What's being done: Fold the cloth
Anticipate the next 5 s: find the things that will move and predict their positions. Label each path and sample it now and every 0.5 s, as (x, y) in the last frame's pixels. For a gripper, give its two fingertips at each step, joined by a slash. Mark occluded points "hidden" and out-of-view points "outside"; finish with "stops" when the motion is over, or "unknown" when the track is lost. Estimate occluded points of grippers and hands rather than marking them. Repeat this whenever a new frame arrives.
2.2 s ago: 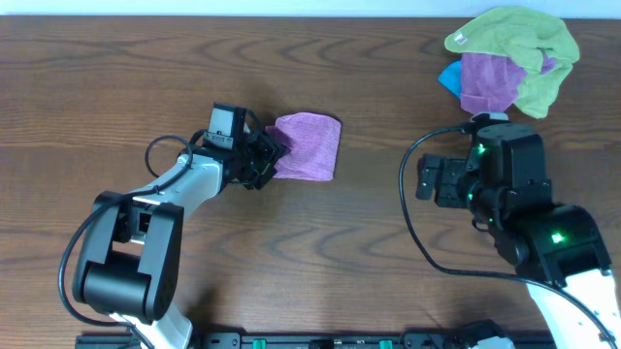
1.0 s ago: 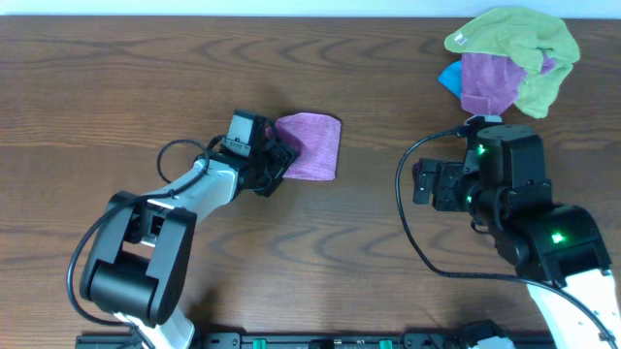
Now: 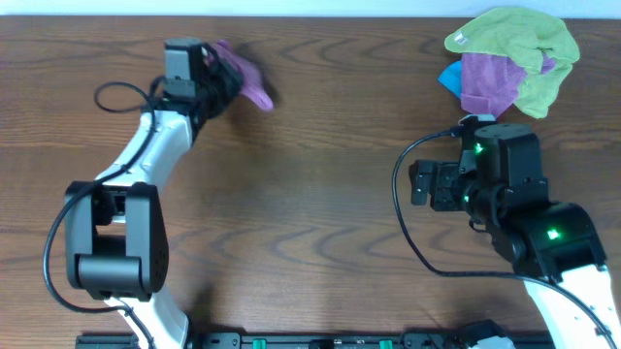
folded purple cloth: (238, 75) (192, 45) (184, 49) (182, 53) (190, 58) (191, 65) stops
robot's left gripper: (237, 74)/(238, 74) (192, 46)/(192, 46) (180, 42)/(180, 42) (167, 65)/(180, 50) (188, 90)/(205, 67) (180, 71)/(202, 41) (179, 50)/(201, 19) (179, 65)/(205, 33) (185, 91)/(199, 55) (177, 85)/(189, 46) (175, 84)/(183, 57)
robot's right gripper: (411, 169)/(466, 169) (407, 170)/(461, 170) (406, 165)/(460, 165) (406, 163)/(460, 163) stops

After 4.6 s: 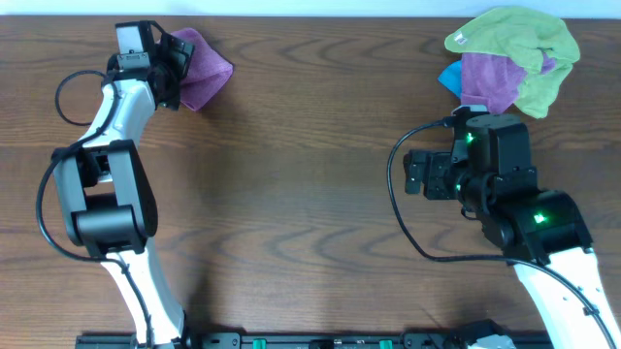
robot's left gripper: (177, 88)/(189, 48) (178, 82)/(182, 67) (189, 70)/(189, 69) (188, 72)/(188, 71) (189, 86)/(190, 86) (184, 94)/(184, 93) (173, 114)/(190, 85) (158, 91)/(187, 58) (137, 111)/(183, 88) (106, 191)/(164, 168) (104, 149)/(160, 129)

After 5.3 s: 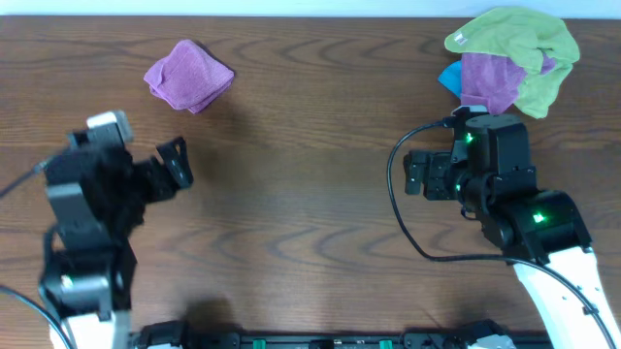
robot's left gripper: (132, 151)/(182, 139) (154, 195)/(206, 199) (146, 221)/(198, 221) (138, 245)/(189, 241) (143, 252)/(192, 248) stops
robot's right gripper: (406, 159)/(459, 159) (406, 160)/(459, 160) (406, 159)/(459, 160) (406, 159)/(459, 160) (406, 159)/(459, 160) (406, 159)/(459, 160) (406, 163)/(460, 163) (430, 203)/(481, 207) (436, 228)/(485, 231) (433, 237)/(483, 236) (432, 238)/(481, 235)

